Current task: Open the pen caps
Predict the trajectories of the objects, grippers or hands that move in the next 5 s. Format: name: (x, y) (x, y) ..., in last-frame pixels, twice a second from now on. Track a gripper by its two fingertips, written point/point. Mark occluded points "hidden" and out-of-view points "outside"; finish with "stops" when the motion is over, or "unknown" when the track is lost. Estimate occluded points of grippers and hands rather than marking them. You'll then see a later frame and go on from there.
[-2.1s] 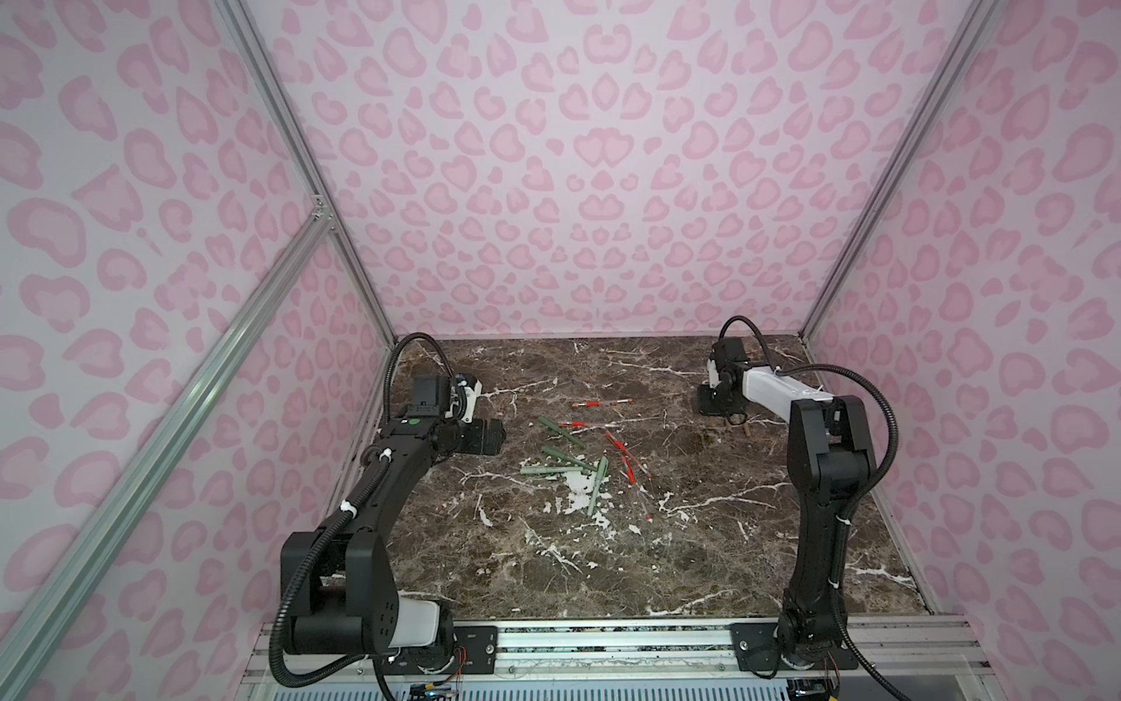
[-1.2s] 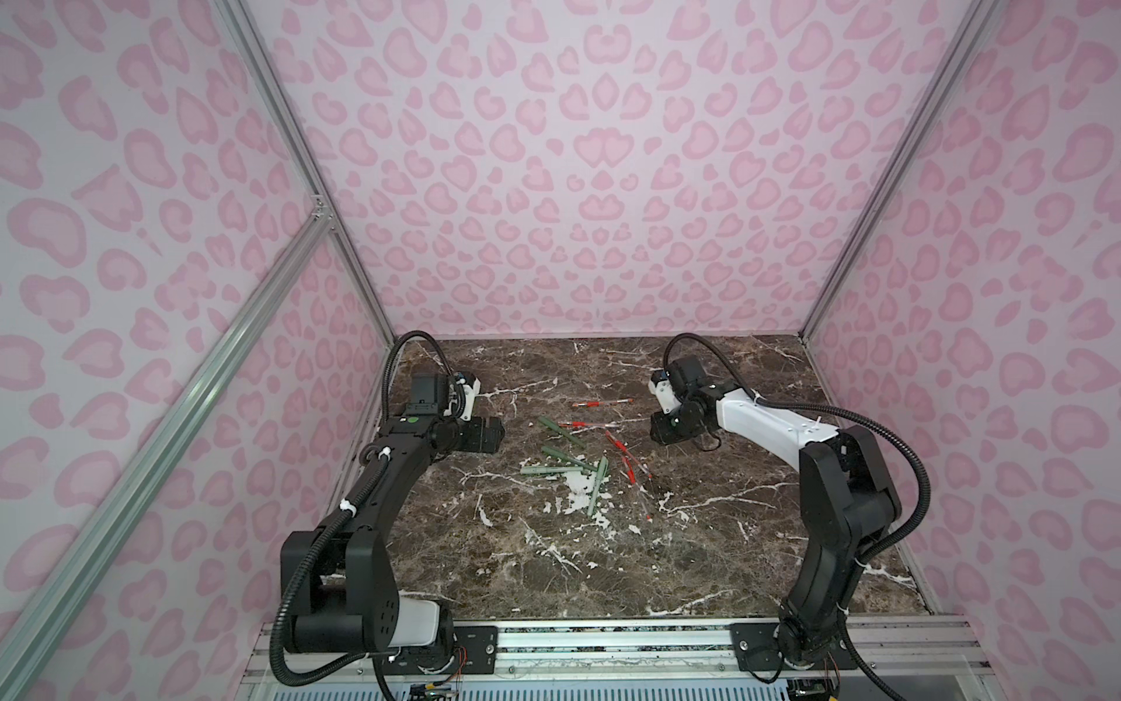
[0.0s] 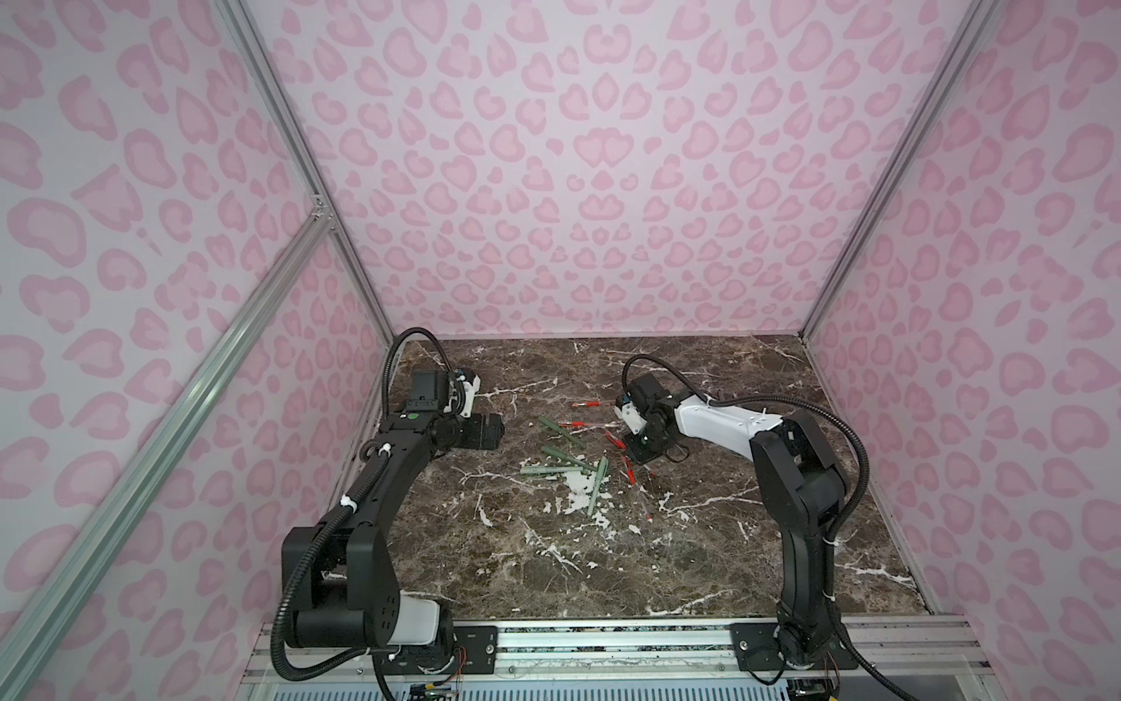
red pen: (625, 454) (629, 440) (582, 428) (541, 436) (536, 439) (534, 439) (539, 445) (559, 452) (603, 443) (661, 432) (711, 436)
translucent red pen cap: (608, 436) (615, 419) (569, 401) (529, 414) (524, 414) (522, 414) (523, 419) (512, 415) (506, 413) (515, 422) (518, 429)
robot's left gripper: (463, 428)/(503, 430) (477, 420)/(514, 422) (506, 418)/(531, 410) (519, 409)/(533, 401) (525, 406)/(529, 403) (525, 405)/(527, 404) (525, 411)/(527, 409) (510, 394)/(512, 393) (498, 415)/(501, 414) (512, 424)/(515, 424) (515, 431)/(518, 430)
robot's right gripper: (633, 459)/(638, 456) (635, 446)/(636, 446) (583, 432)/(584, 432) (540, 439)/(541, 439) (531, 443)/(533, 443) (524, 441)/(532, 439) (530, 447)/(532, 447) (555, 475)/(557, 474) (595, 439)/(597, 439) (669, 426)/(671, 426) (706, 436)/(708, 436)

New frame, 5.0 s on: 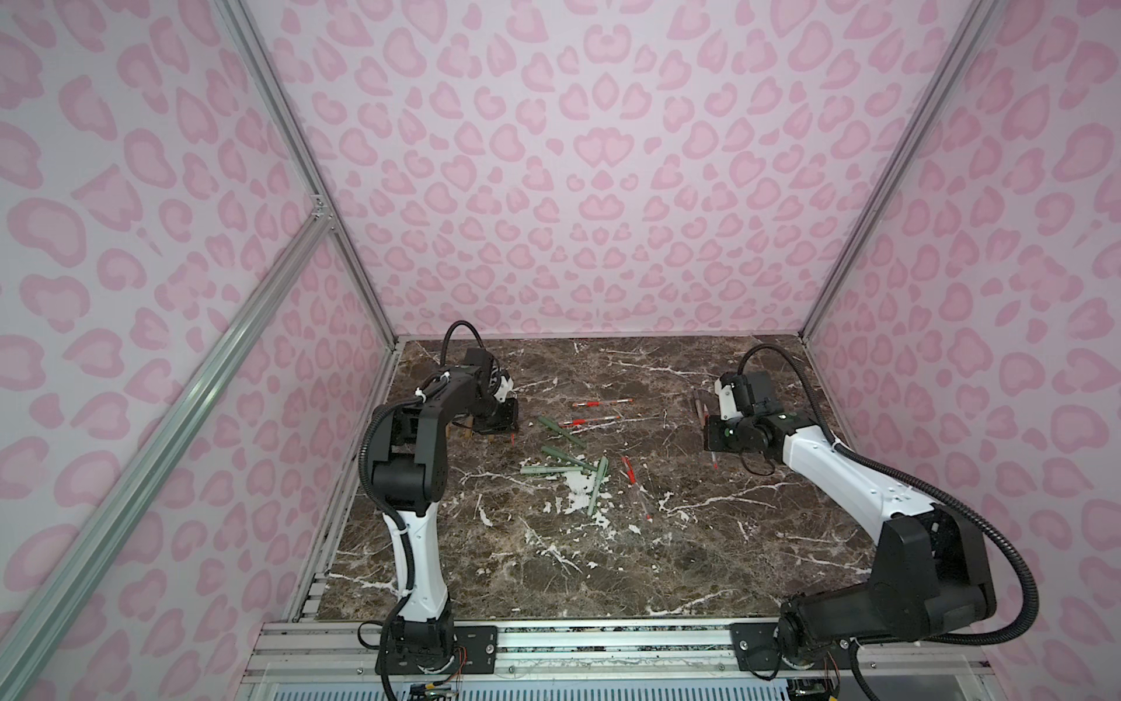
red pen: (711, 436) (734, 442) (757, 449) (755, 464) (757, 473) stops
red pen: (634, 484) (634, 484) (634, 484) (634, 484) (634, 484) (634, 484) (634, 484) (634, 484) (634, 484) (630, 478) (594, 456)
translucent red pen cap: (627, 463) (627, 463) (627, 463) (627, 463) (627, 463) (627, 463) (627, 463) (627, 463) hidden hidden (585, 429)
robot's left gripper: (515, 431)/(518, 430) (513, 430)/(520, 429) (505, 420)/(521, 418) (482, 429)/(515, 429) (476, 426)/(513, 428) (476, 423)/(513, 425) (474, 422)/(511, 424) (474, 421)/(513, 423) (474, 421)/(513, 423) (477, 420)/(516, 422) (508, 421)/(538, 418)
robot's right gripper: (706, 436)/(708, 436) (728, 442)/(730, 442) (752, 446)/(754, 447) (752, 466)/(754, 467) (751, 469)/(757, 470) (750, 465)/(764, 466) (706, 456)/(721, 456) (638, 481)/(651, 478) (631, 492)/(639, 490) (632, 488)/(634, 487) (592, 452)/(594, 451)

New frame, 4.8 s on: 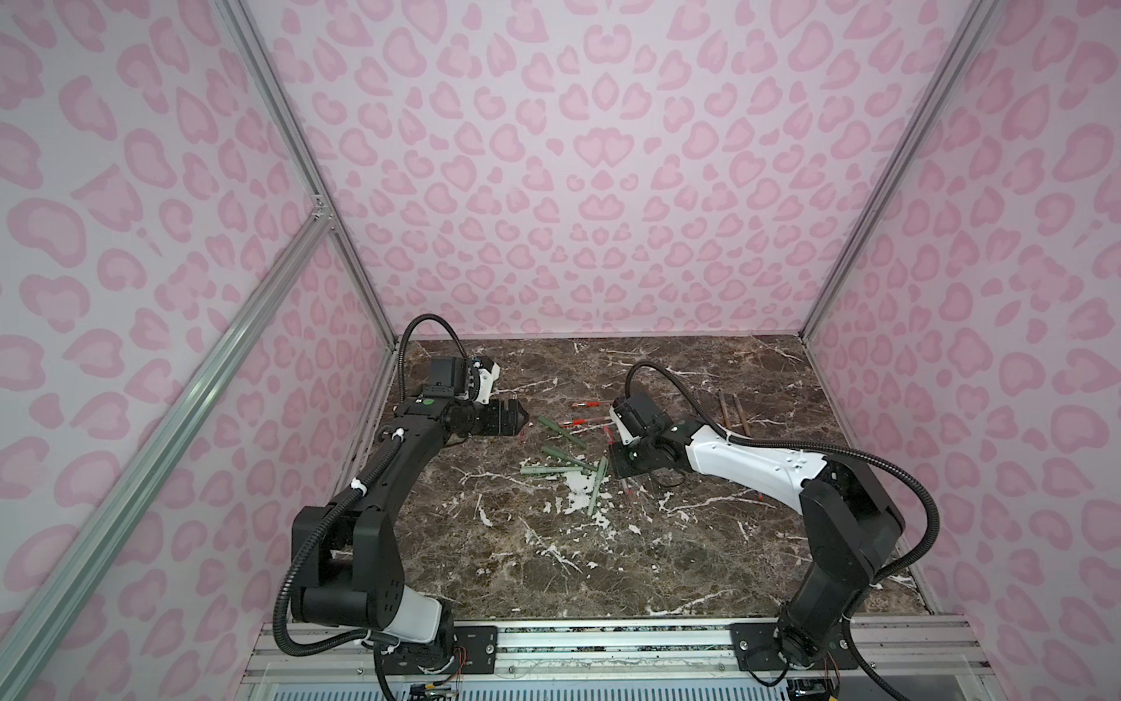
red pen: (617, 459) (560, 450) (553, 452) (549, 452) (548, 452) (557, 467) (579, 469) (634, 454) (682, 454) (709, 464) (722, 468)
translucent red pen cap: (608, 433) (552, 424) (544, 425) (540, 425) (540, 424) (530, 416) (516, 405) (510, 409) (510, 419) (511, 426) (510, 428)
robot's left gripper: (492, 419)/(528, 418) (527, 421)/(547, 416) (538, 417)/(545, 415) (541, 415)/(543, 415) (539, 415)/(541, 414) (538, 417)/(540, 417) (510, 392)/(513, 391) (507, 414)/(510, 414) (509, 422)/(512, 422) (508, 425)/(514, 425) (504, 415)/(517, 416)
robot's right gripper: (616, 464)/(618, 464) (558, 448)/(560, 447) (546, 452)/(548, 451) (543, 452)/(549, 450) (539, 452)/(545, 450) (543, 457)/(545, 456) (572, 479)/(574, 478) (627, 444)/(629, 443) (691, 449)/(693, 449) (702, 465)/(705, 465) (718, 469)/(720, 470)

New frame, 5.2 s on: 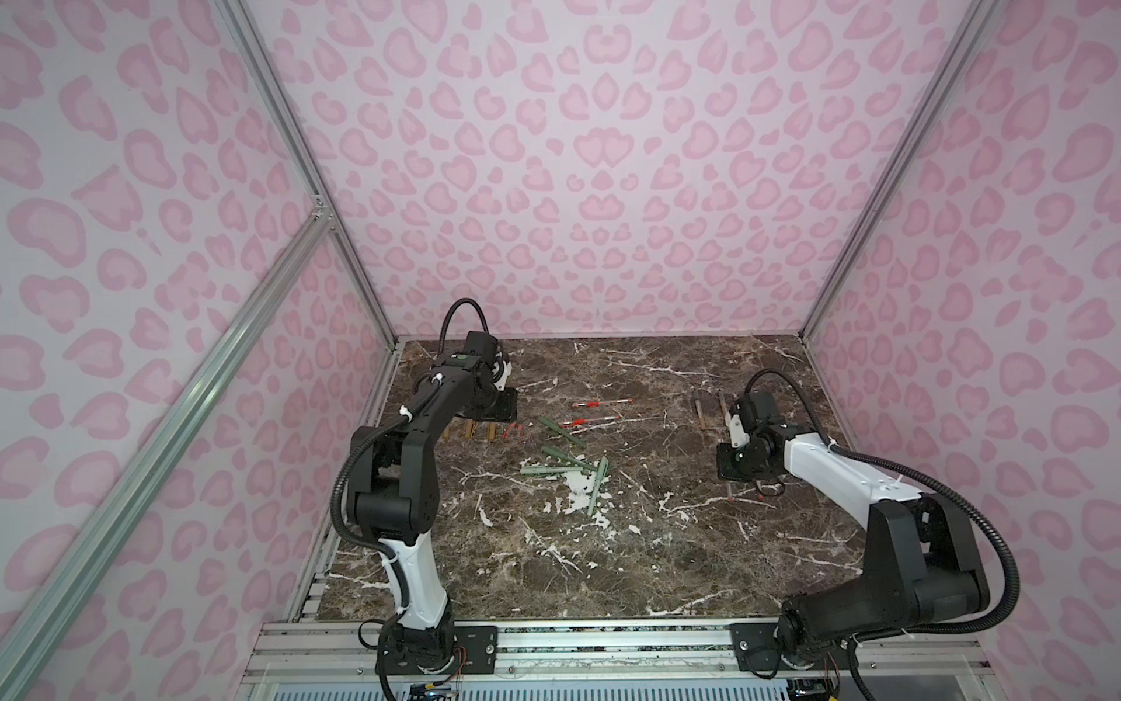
translucent red pen cap: (566, 426) (566, 426) (566, 426) (566, 426) (566, 426) (566, 426) (566, 426) (565, 424) (565, 413) (568, 403) (559, 391)
robot's left gripper: (498, 416)/(517, 417) (482, 430)/(518, 433) (481, 427)/(518, 431) (479, 425)/(516, 429) (471, 423)/(509, 426) (459, 431)/(500, 432) (458, 430)/(499, 431) (458, 431)/(499, 431) (458, 430)/(499, 430) (471, 423)/(509, 424) (498, 415)/(525, 410)
robot's right gripper: (723, 471)/(726, 472) (740, 467)/(742, 467) (743, 471)/(745, 471) (739, 471)/(749, 472) (711, 437)/(734, 437) (624, 418)/(641, 408) (589, 416)/(603, 405) (586, 422)/(597, 413) (590, 426)/(594, 422) (595, 422)/(596, 420) (576, 417)/(577, 416)

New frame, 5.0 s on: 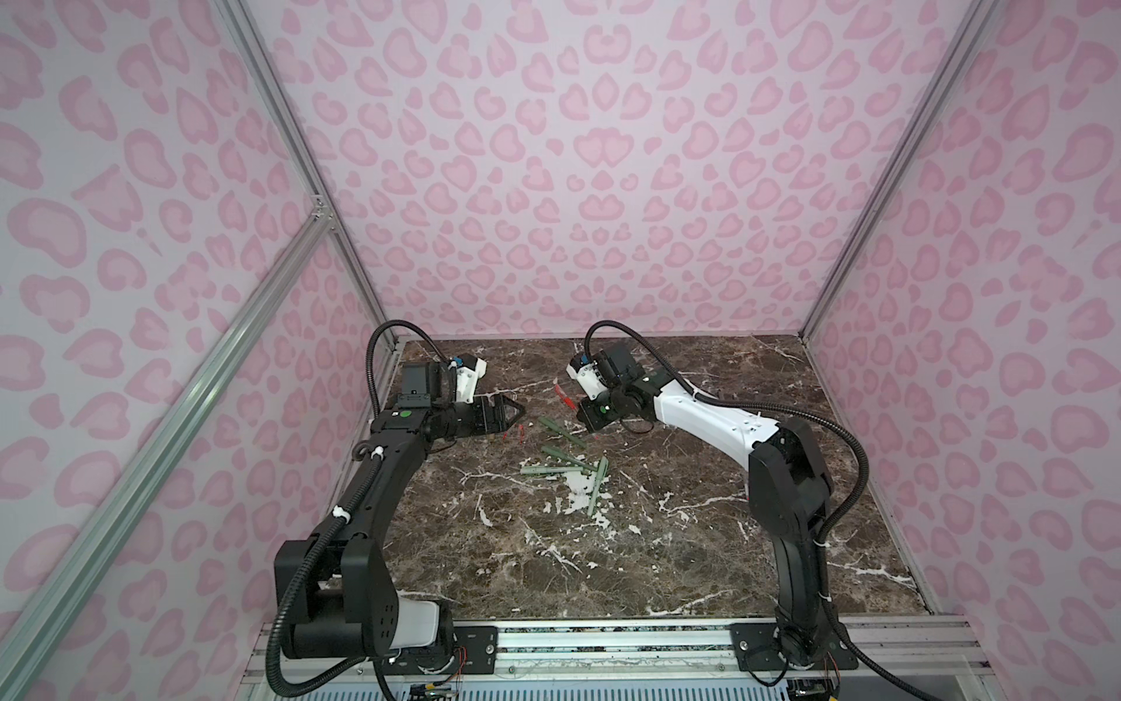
red pen: (580, 412) (553, 423) (540, 428) (536, 430) (541, 441) (568, 460) (618, 455) (677, 447) (700, 455) (714, 465) (725, 468)
translucent red pen cap: (560, 391) (535, 400) (522, 405) (520, 405) (518, 403) (520, 400) (528, 408) (529, 424) stops
robot's left gripper: (496, 416)/(524, 410) (513, 406)/(527, 398) (521, 397)/(525, 394) (523, 396)/(525, 395) (522, 398)/(524, 397) (518, 387)/(520, 386) (537, 410)/(540, 409) (531, 427)/(534, 427) (526, 429)/(532, 429) (518, 413)/(531, 415) (489, 428)/(524, 433)
robot's right gripper: (578, 418)/(580, 417) (543, 428)/(545, 427) (536, 432)/(538, 431) (530, 432)/(537, 429) (527, 430)/(529, 429) (564, 476)/(566, 475) (606, 439)/(608, 439) (674, 436)/(675, 436) (694, 452)/(696, 452) (711, 466)/(713, 466) (724, 467)/(726, 468)

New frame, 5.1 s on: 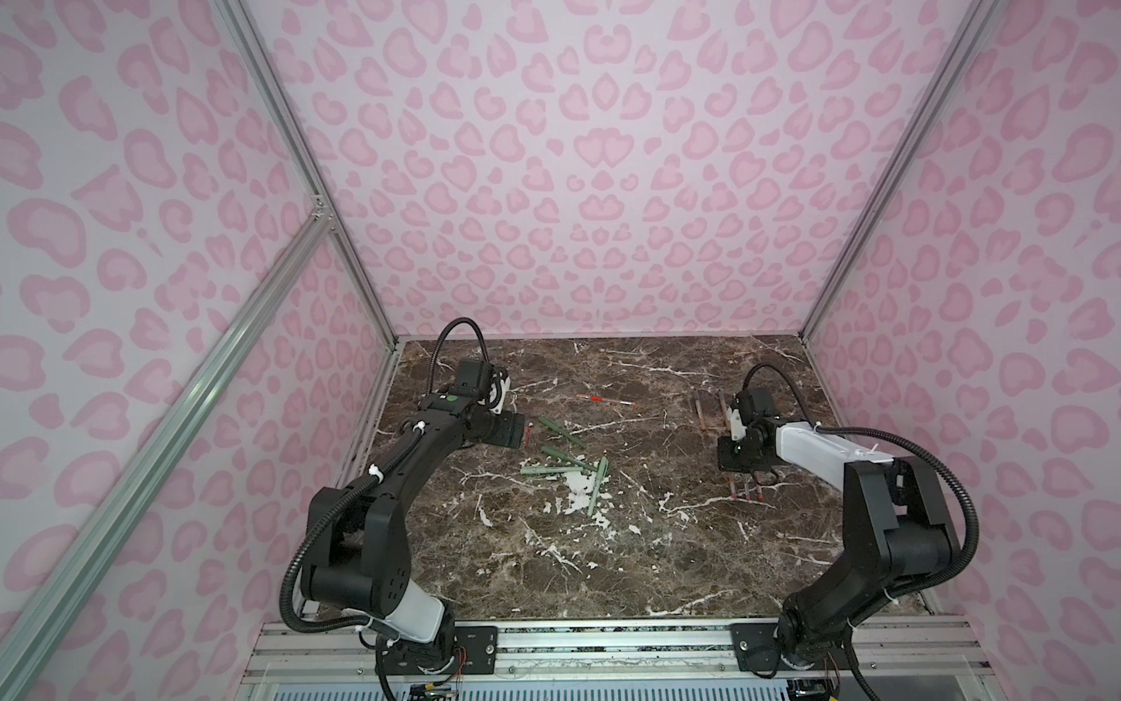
red pen: (608, 401) (608, 401) (608, 401) (608, 401) (608, 401) (607, 402) (605, 403) (607, 413) (601, 419) (561, 428) (546, 429)
robot's left gripper: (484, 427)/(521, 433) (464, 422)/(505, 425) (459, 420)/(501, 422) (455, 423)/(497, 424) (454, 424)/(496, 426) (455, 424)/(497, 425) (455, 423)/(497, 424) (462, 414)/(502, 415) (492, 410)/(525, 409) (519, 407)/(537, 399) (531, 400)/(540, 396)
robot's right gripper: (727, 464)/(729, 464) (726, 461)/(733, 461) (726, 447)/(740, 448) (675, 413)/(700, 410) (618, 399)/(639, 392) (599, 402)/(615, 394) (601, 407)/(607, 403) (611, 421)/(613, 420) (600, 417)/(601, 417) (557, 427)/(558, 426) (538, 427)/(539, 427)

